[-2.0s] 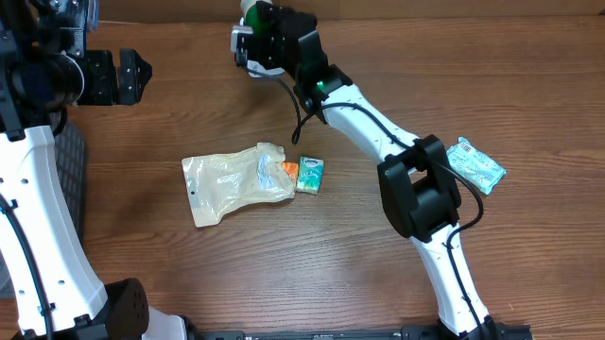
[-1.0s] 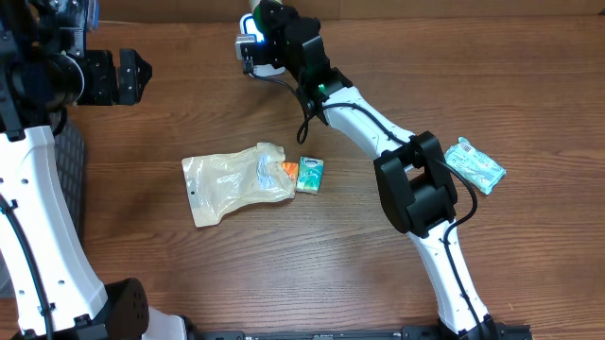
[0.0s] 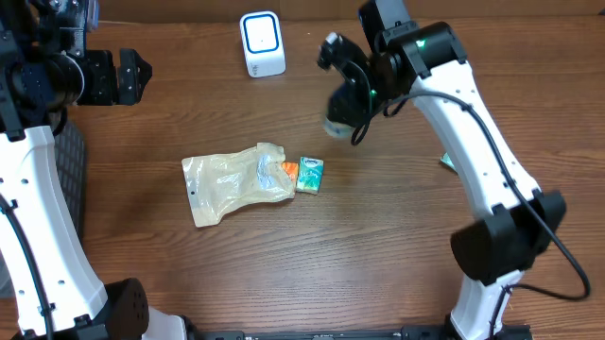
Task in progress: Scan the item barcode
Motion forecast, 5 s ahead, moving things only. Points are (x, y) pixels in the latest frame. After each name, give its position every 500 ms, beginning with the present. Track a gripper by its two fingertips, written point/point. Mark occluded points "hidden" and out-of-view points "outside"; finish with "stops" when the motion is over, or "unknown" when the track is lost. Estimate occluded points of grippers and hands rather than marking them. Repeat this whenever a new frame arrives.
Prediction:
green-lidded jar: (341, 118) (397, 119) (437, 127) (441, 128) (444, 130) (444, 130) (444, 130) (444, 130) hidden (444, 130) (444, 130)
robot's right gripper: (337, 122)/(353, 102) (388, 113)/(410, 102) (429, 118)/(453, 114) (431, 119)/(454, 115) (436, 118)/(461, 114) (428, 126)/(470, 119) (423, 82)/(468, 83) (356, 103)/(374, 106) (321, 160)/(328, 160) (322, 156)/(322, 156) (299, 176)/(299, 176)

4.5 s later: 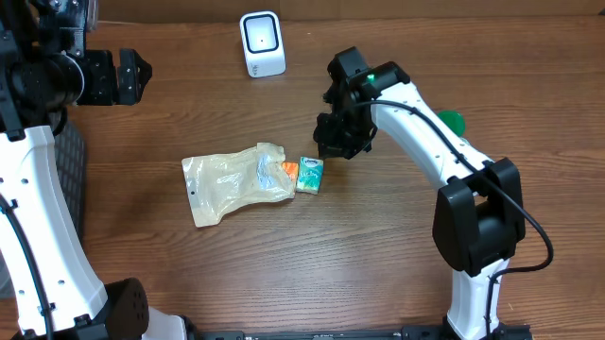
small teal tissue pack: (309, 176) (309, 176) (311, 176) (326, 171) (328, 169) (327, 169) (326, 169) (302, 138) (303, 124) (303, 122) (315, 141)
robot's right gripper: (322, 156)/(322, 156) (299, 176)/(299, 176) (311, 184)/(311, 184) (331, 176)/(334, 176) (336, 154)/(355, 151) (332, 176)/(344, 173) (333, 178)/(334, 178) (311, 147)/(311, 147) (312, 139)/(312, 139) (313, 139)/(313, 139) (323, 152)/(323, 152)

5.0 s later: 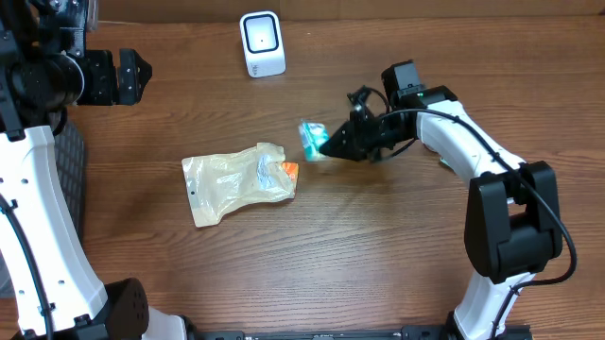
small teal tissue pack: (315, 141) (319, 85) (305, 52) (277, 36) (261, 25) (261, 25) (265, 26) hidden hidden (475, 161) (458, 177)
robot's right gripper: (323, 152)/(323, 152) (343, 124)/(343, 124) (311, 25)/(312, 24) (279, 9)/(279, 8) (274, 32)/(274, 31) (275, 30)/(275, 30) (278, 36)/(278, 35) (336, 52)/(336, 52) (462, 119)/(462, 119) (473, 153)/(482, 160) (444, 132)/(464, 144)

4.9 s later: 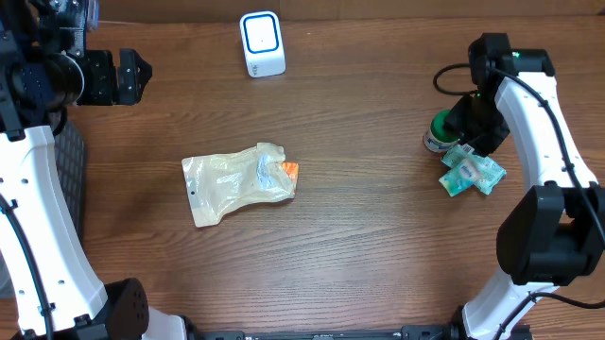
small orange tissue pack: (285, 179) (285, 179) hidden (285, 179) (285, 179) (285, 179) (285, 179) hidden (302, 160) (302, 152) (302, 152)
beige plastic pouch: (236, 182) (236, 182) (236, 182) (236, 182) (223, 174) stops
robot's right gripper: (453, 140)/(473, 153) (368, 115)/(386, 121) (287, 183)/(297, 183) (260, 230)/(267, 229) (243, 176)/(250, 175) (282, 169)/(292, 169) (265, 181)/(265, 181) (285, 195)/(285, 195) (323, 158)/(323, 158) (313, 134)/(323, 135) (307, 153)/(319, 155)

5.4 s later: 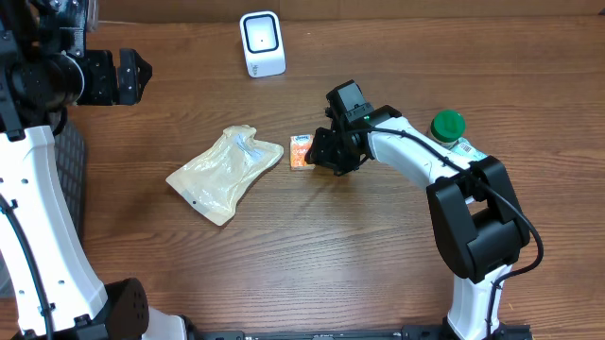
small orange tissue pack: (302, 152) (302, 154) (304, 160) (318, 131) (311, 111) (311, 109) (312, 104) (312, 100) (315, 106) (319, 117) hidden
robot's right gripper: (308, 159)/(320, 162) (309, 163)/(312, 164) (313, 168)/(313, 168) (330, 135)/(330, 135) (323, 129)/(323, 129) (323, 127)/(323, 127) (323, 123)/(323, 123) (323, 116)/(323, 116) (323, 116)/(323, 116) (327, 145)/(327, 145) (322, 66)/(322, 66)

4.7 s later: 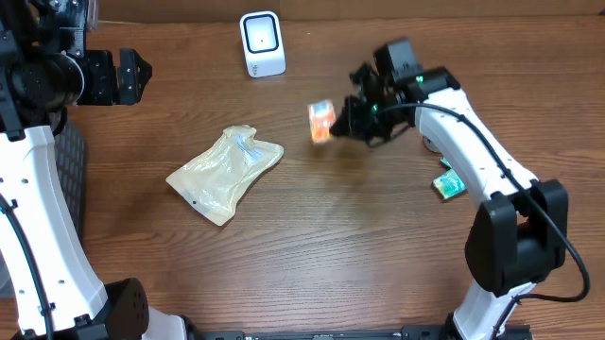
small orange tissue pack: (321, 121) hidden hidden (271, 28) (265, 30) hidden hidden (472, 151) (459, 167) hidden hidden
robot's right gripper: (333, 132)/(333, 132) (312, 26)/(312, 26) (292, 14)/(292, 14) (280, 38)/(280, 38) (275, 38)/(275, 38) (281, 41)/(281, 41) (382, 91)/(382, 91) (489, 156)/(489, 156) (454, 160)/(479, 175) (405, 124)/(432, 134) (292, 150)/(314, 156)

